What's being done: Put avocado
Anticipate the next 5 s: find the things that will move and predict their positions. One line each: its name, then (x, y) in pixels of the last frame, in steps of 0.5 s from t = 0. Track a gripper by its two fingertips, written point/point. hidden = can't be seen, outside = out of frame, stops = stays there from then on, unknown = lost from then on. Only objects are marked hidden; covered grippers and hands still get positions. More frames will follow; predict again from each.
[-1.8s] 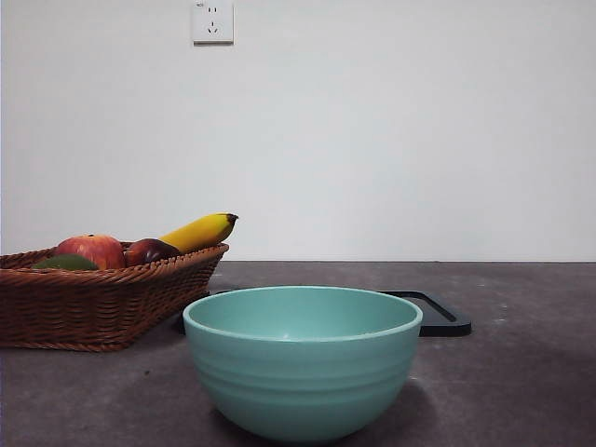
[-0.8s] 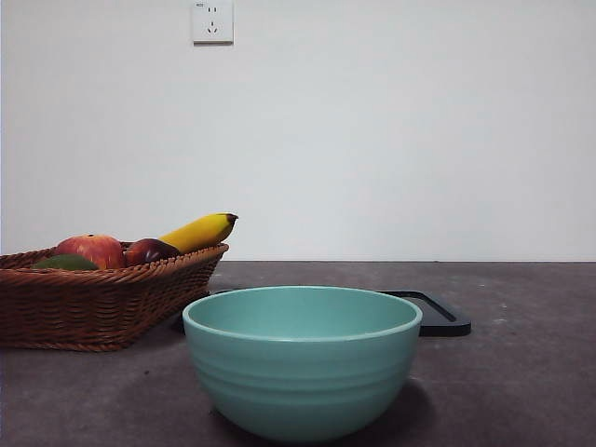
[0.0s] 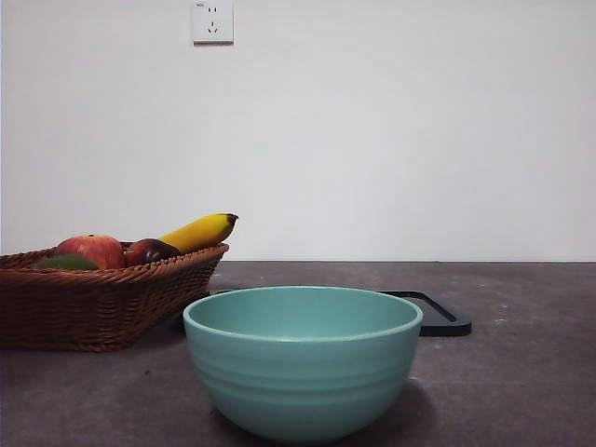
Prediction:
green avocado: (64, 279) (64, 279) (64, 279) (64, 279) (64, 279) (64, 279) (60, 280) (57, 273) (84, 204) (156, 117) (238, 159)
left gripper: outside outside outside (37, 102)/(0, 121) (77, 189)/(3, 204) (98, 263)/(19, 265) (88, 284)/(24, 281) (83, 289)/(28, 282) (117, 213)/(57, 209) (197, 114)/(129, 125) (282, 156)/(207, 168)

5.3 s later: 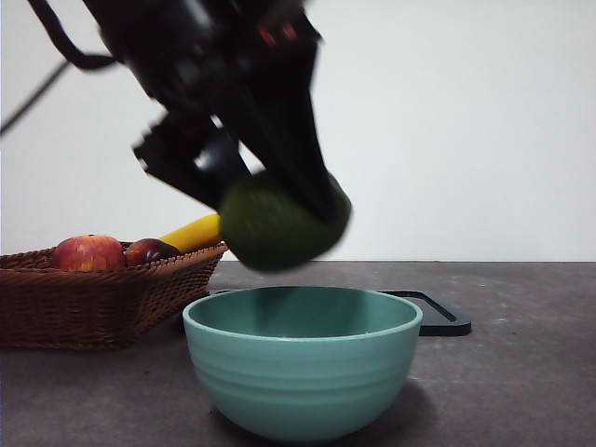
green avocado: (285, 220) (300, 302) (303, 324) (311, 351) (314, 350) (314, 350) (314, 350) (314, 350) (311, 350) hidden hidden
teal bowl: (303, 362) (303, 362) (303, 362) (303, 362) (303, 362) (303, 362) (303, 362) (303, 362) (300, 363) (289, 280) (294, 245)
left gripper: (330, 220)/(254, 225) (346, 319)/(272, 305) (350, 341)/(275, 323) (354, 309)/(270, 300) (271, 85)/(207, 131) (119, 9)/(63, 62) (84, 0)/(31, 40) stops
right gripper: outside outside outside outside outside (522, 98)/(552, 148) (390, 191)/(443, 225) (345, 293)/(385, 298) (347, 316)/(368, 315) (341, 251)/(355, 250) (343, 228)/(353, 228)

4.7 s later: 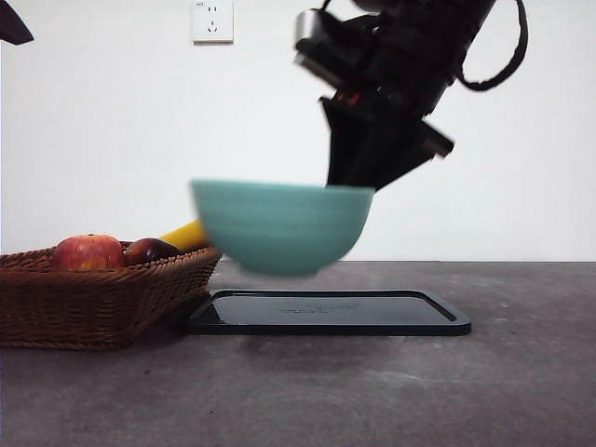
teal bowl: (282, 226) (301, 257) (316, 282) stops
left gripper: (84, 0)/(32, 40) (84, 0)/(32, 40) (84, 0)/(32, 40) (84, 0)/(32, 40) (84, 0)/(32, 39) (90, 0)/(38, 10) outside outside outside outside outside
right gripper: (336, 207)/(348, 208) (347, 241)/(357, 241) (355, 254)/(367, 255) (370, 153)/(399, 162) (440, 0)/(475, 11) (512, 3)/(531, 24) (517, 6)/(528, 19) stops

